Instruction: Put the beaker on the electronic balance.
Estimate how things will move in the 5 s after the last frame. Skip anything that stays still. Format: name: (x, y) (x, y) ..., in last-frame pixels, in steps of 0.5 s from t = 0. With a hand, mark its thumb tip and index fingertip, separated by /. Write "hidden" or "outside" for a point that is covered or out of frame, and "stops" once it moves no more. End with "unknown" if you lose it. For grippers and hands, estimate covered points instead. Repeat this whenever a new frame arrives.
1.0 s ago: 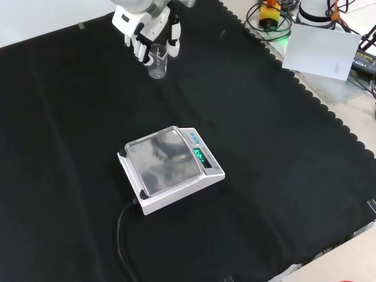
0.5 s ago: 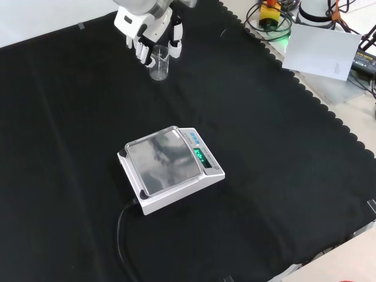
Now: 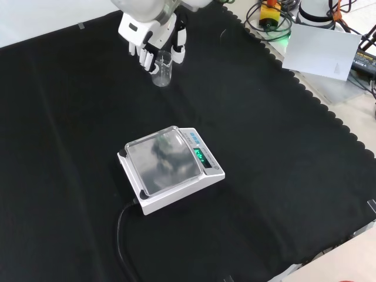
clear glass beaker: (162, 69) (169, 87) (173, 109) (167, 123) (160, 133) (164, 143) (166, 146) (167, 146) (164, 149) stops
white five-fingered robot hand: (177, 61)/(154, 70) (184, 76)/(163, 89) (187, 99)/(169, 113) (180, 113)/(160, 129) (173, 123)/(153, 139) (175, 130)/(156, 147) (176, 133)/(158, 150) (177, 133)/(158, 151) (181, 136)/(151, 164) (192, 139)/(149, 170) (191, 118)/(145, 147)

